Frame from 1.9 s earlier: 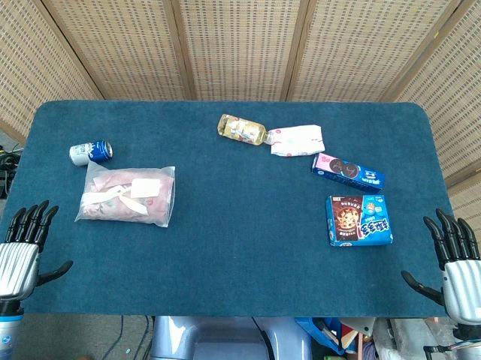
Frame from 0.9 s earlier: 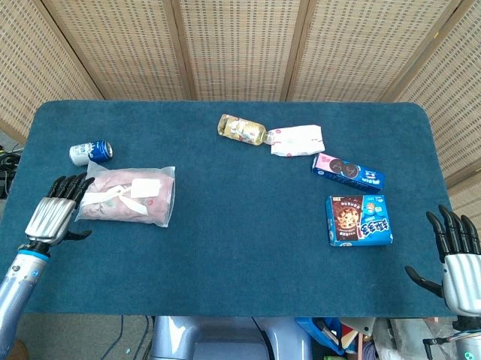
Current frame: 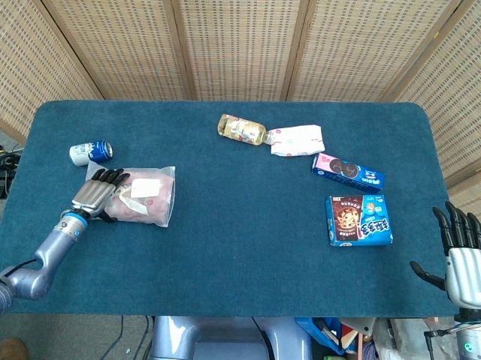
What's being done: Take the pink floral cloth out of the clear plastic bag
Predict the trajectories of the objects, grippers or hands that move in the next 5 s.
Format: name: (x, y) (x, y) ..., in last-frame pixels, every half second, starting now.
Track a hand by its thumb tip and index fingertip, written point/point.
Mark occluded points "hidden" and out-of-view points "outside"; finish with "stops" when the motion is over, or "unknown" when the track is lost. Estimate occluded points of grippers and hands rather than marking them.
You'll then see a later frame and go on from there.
clear plastic bag: (128, 195) (129, 193) (131, 192) (159, 176) (210, 181) (240, 185) (250, 186) (254, 186) (262, 190) (265, 192) (270, 192)
pink floral cloth: (127, 195) (129, 193) (134, 191) (162, 176) (214, 181) (243, 184) (253, 186) (257, 186) (265, 190) (268, 191) (272, 191)
left robot hand: (116, 220)/(129, 175) (125, 215)/(138, 170) (128, 209)/(135, 177) (146, 196)/(153, 162) (189, 200)/(203, 165) (217, 202)/(234, 168) (225, 204)/(243, 169) (228, 203)/(246, 167) (234, 206)/(253, 170) (237, 208)/(256, 172) (242, 208)/(260, 171)
right robot hand: (411, 263)/(434, 209) (413, 262)/(436, 208) (411, 261)/(433, 207) (400, 255)/(418, 197) (373, 225)/(379, 174) (341, 207)/(340, 165) (307, 213)/(304, 173) (303, 211)/(301, 172) (296, 216)/(293, 175) (293, 210)/(291, 169) (289, 213)/(287, 170)

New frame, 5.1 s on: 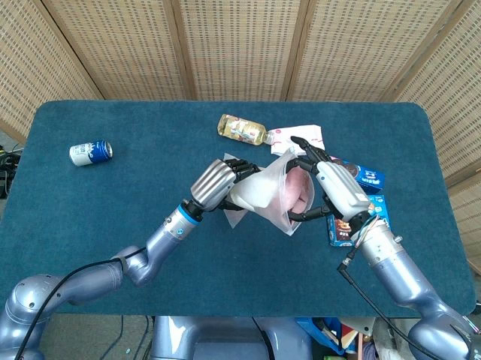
clear plastic bag: (271, 192) (274, 193) (274, 193) (273, 193) (270, 192) (269, 191) (266, 187) (270, 203) (274, 201) (272, 201) (269, 206)
pink floral cloth: (274, 191) (277, 192) (277, 192) (276, 192) (274, 191) (273, 190) (271, 188) (276, 202) (279, 200) (278, 200) (274, 202)
left robot hand: (243, 208)/(261, 171) (248, 209)/(263, 168) (250, 209)/(265, 166) (250, 209)/(267, 166) (248, 207)/(266, 166) (246, 206)/(268, 155) (239, 199)/(257, 146) (215, 192)/(227, 144) (191, 193)/(201, 152) (182, 203)/(193, 173) (180, 214)/(189, 191)
right robot hand: (289, 214)/(286, 170) (289, 218)/(286, 166) (290, 220)/(287, 164) (288, 219)/(285, 173) (286, 215)/(283, 177) (281, 211)/(281, 189) (280, 210)/(283, 196) (283, 211)/(285, 196) (285, 207)/(288, 192) (283, 201)/(288, 186) (274, 197)/(281, 181)

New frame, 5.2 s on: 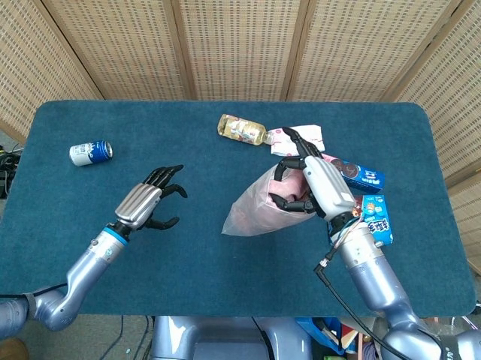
clear plastic bag: (268, 204) (262, 198) stops
left robot hand: (178, 218)/(186, 196) (190, 231)/(197, 208) (204, 232)/(210, 209) (217, 232)/(220, 208) (221, 231)/(222, 207) (222, 228)/(223, 206) (225, 226)/(226, 204) stops
right robot hand: (271, 195)/(277, 180) (263, 193)/(270, 178) stops

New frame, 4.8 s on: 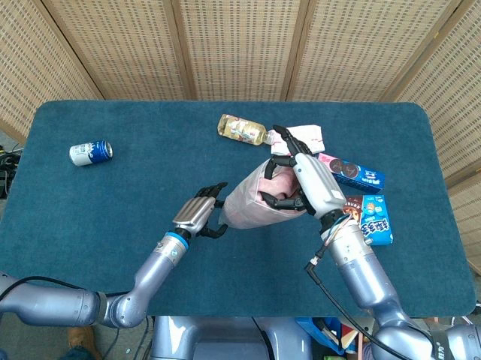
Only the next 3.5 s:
clear plastic bag: (261, 196) (260, 196) (250, 200) (228, 206) (204, 202) (177, 196) (135, 190) (130, 214)
pink floral cloth: (265, 195) (265, 195) (259, 200) (245, 207) (250, 208) (269, 211) (298, 220) (310, 223)
left robot hand: (226, 225)/(226, 205) (223, 222)/(224, 202) (201, 213)/(201, 199) (175, 205)/(174, 193) (150, 197)/(149, 186) (122, 192)/(121, 182) (80, 189)/(79, 178) (68, 198)/(49, 146)
right robot hand: (261, 193)/(268, 178) (261, 193)/(268, 180) (268, 196)/(274, 182) (262, 206)/(269, 193) (277, 207)/(283, 194) (298, 208)/(304, 196) (319, 204)/(325, 192) (334, 213)/(344, 154)

